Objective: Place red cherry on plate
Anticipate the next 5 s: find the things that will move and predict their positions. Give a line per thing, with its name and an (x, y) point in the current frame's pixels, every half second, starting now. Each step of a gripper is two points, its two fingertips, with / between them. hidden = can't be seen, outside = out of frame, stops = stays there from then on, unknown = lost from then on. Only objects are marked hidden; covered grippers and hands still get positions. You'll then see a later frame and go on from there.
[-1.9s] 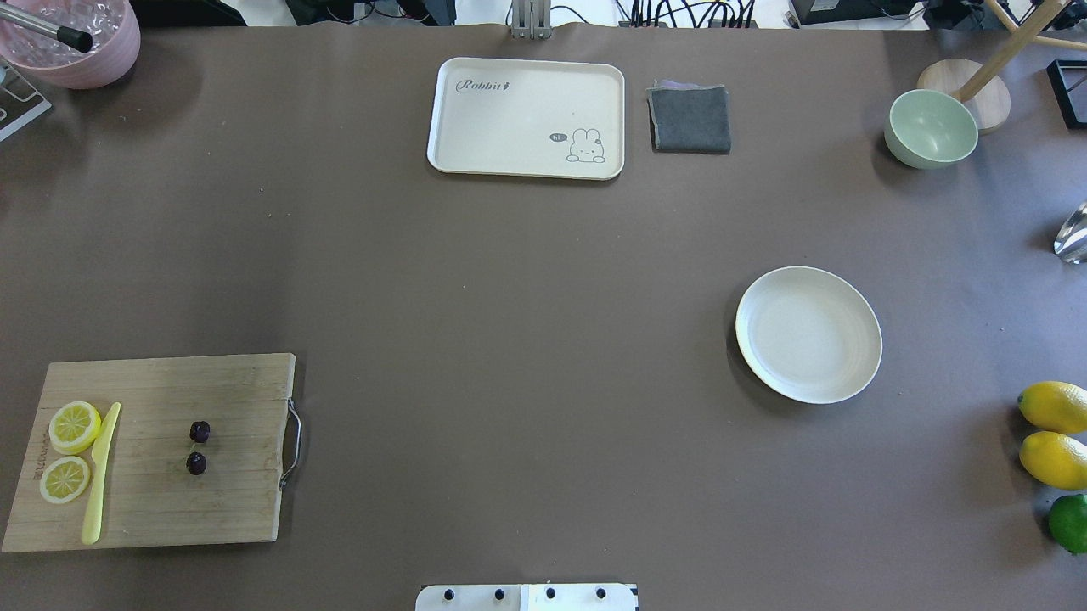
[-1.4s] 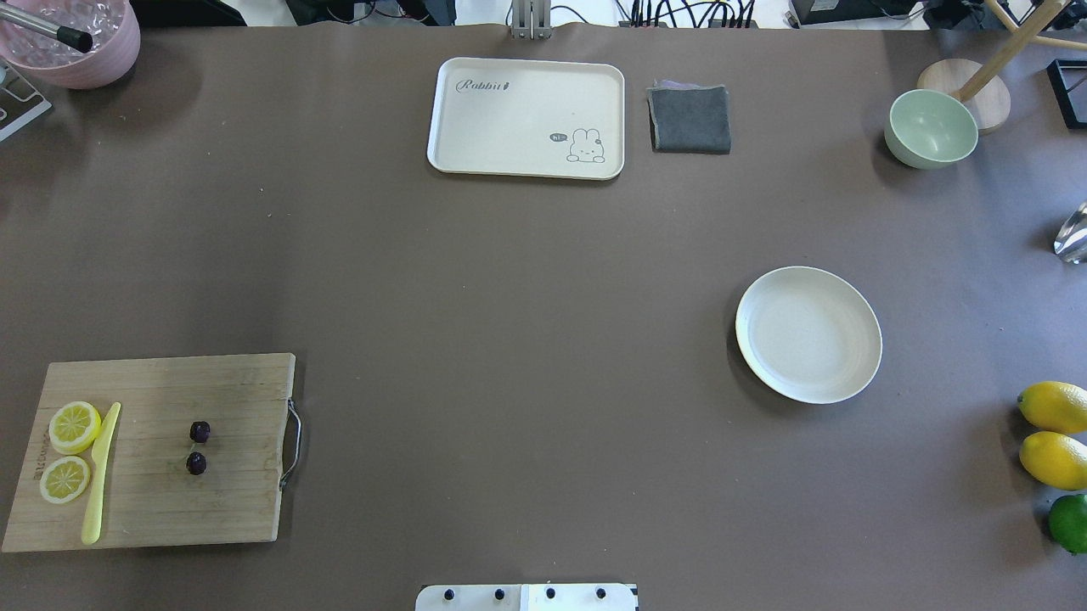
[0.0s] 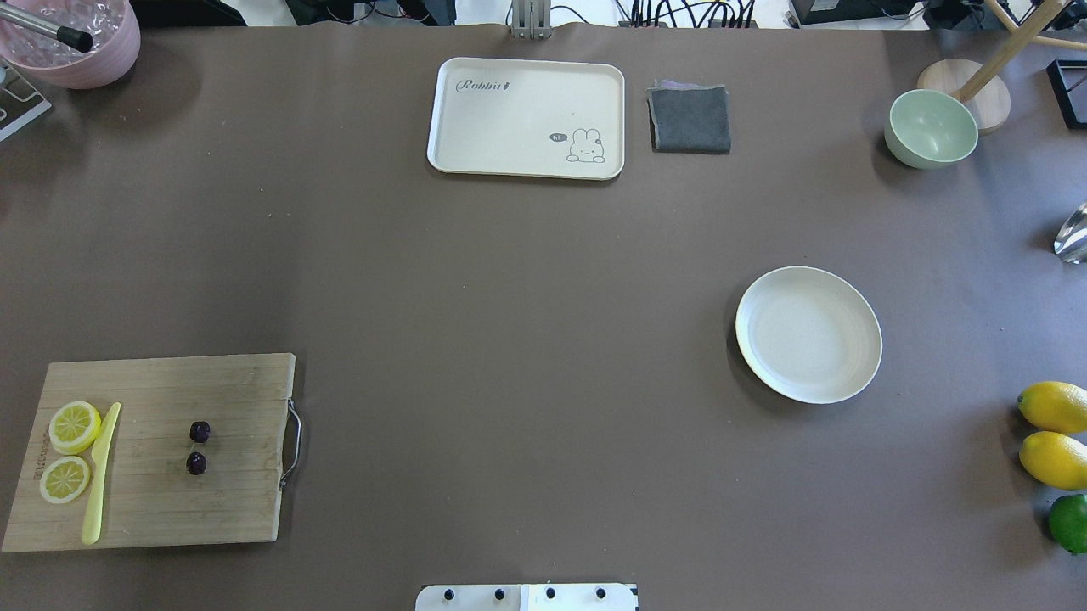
round cream plate: (809, 334) (809, 334) (809, 334) (809, 334) (809, 334) (809, 334) (809, 334) (809, 334) (786, 319) (695, 319) (586, 322)
robot's left gripper: outside outside outside outside outside outside outside outside outside outside outside/(40, 317)
robot's right gripper: outside outside outside outside (1037, 269)/(1084, 254) (916, 289)/(966, 277) (865, 315)/(912, 306) (859, 320)/(880, 318) (850, 313)/(853, 313) (771, 295)/(773, 295) (651, 323)/(654, 324)

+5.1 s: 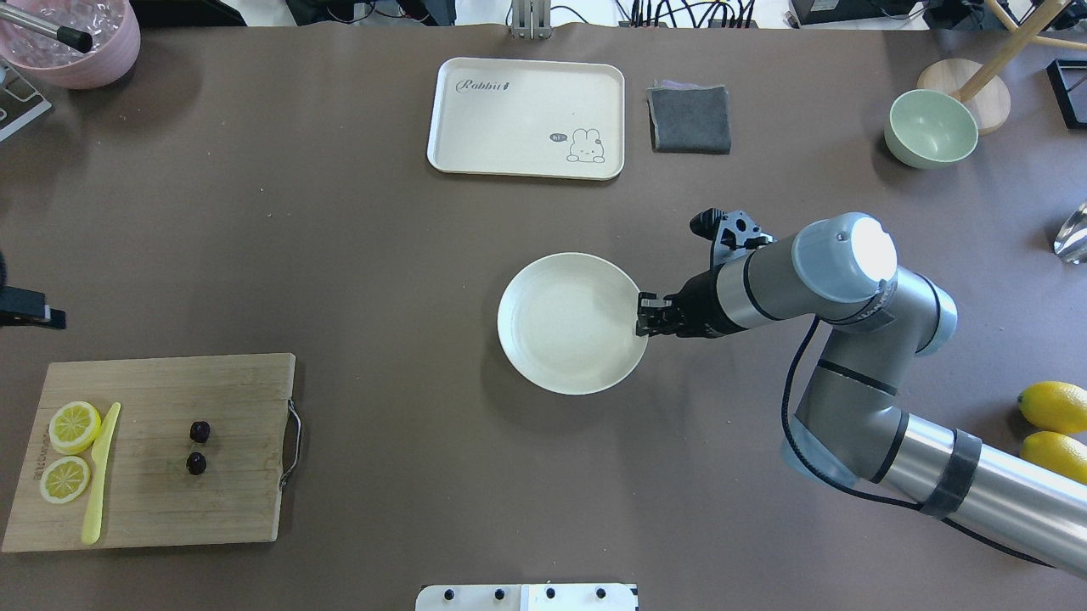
round cream plate: (572, 322) (548, 339) (531, 348) stops
joined pair of dark red cherries: (197, 448) (197, 448) (197, 448) (197, 448) (197, 448) (197, 448) (204, 445) (263, 420) (391, 373) (442, 367) (494, 361)
robot's left gripper: outside/(56, 321) (125, 372)/(186, 356) (165, 393)/(222, 379) (175, 422)/(230, 409) (174, 431)/(214, 422) (185, 431)/(206, 425) (194, 426)/(200, 425) (246, 403)/(252, 401) (381, 351)/(387, 349) (485, 338)/(491, 336) (514, 340)/(519, 338)
robot's right gripper: (643, 327)/(646, 328) (614, 346)/(616, 346) (597, 355)/(600, 356) (583, 350)/(618, 357) (575, 349)/(629, 359) (585, 333)/(639, 345) (688, 251)/(741, 273) (807, 248)/(857, 265) (917, 270)/(965, 282) (975, 294)/(1023, 301) (991, 301)/(1040, 309)

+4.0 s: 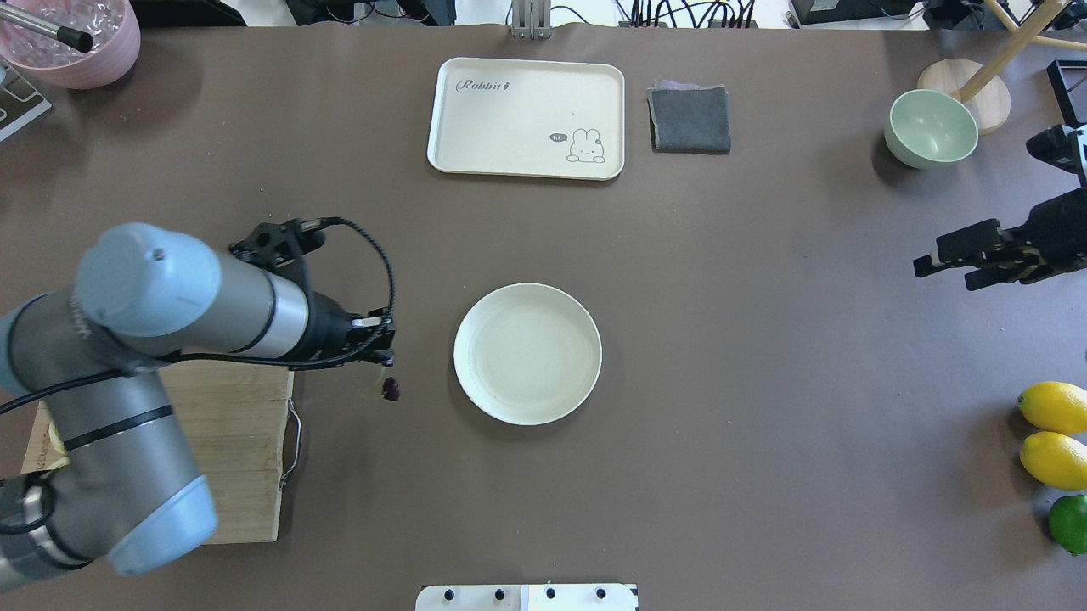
joined pair of dark red cherries: (387, 373) (439, 367) (490, 361) (528, 356) stops
robot's left gripper: (370, 355)/(376, 353) (481, 338)/(487, 336) (513, 340)/(519, 339) (507, 342)/(533, 333) (417, 317)/(482, 298) (186, 240)/(260, 247) outside outside outside outside outside
robot's right gripper: (911, 268)/(959, 281) (973, 293)/(1021, 301) (991, 301)/(1039, 308) (993, 300)/(1042, 308) (994, 289)/(1042, 294) (1029, 283)/(1079, 278) (1073, 277)/outside outside outside stops

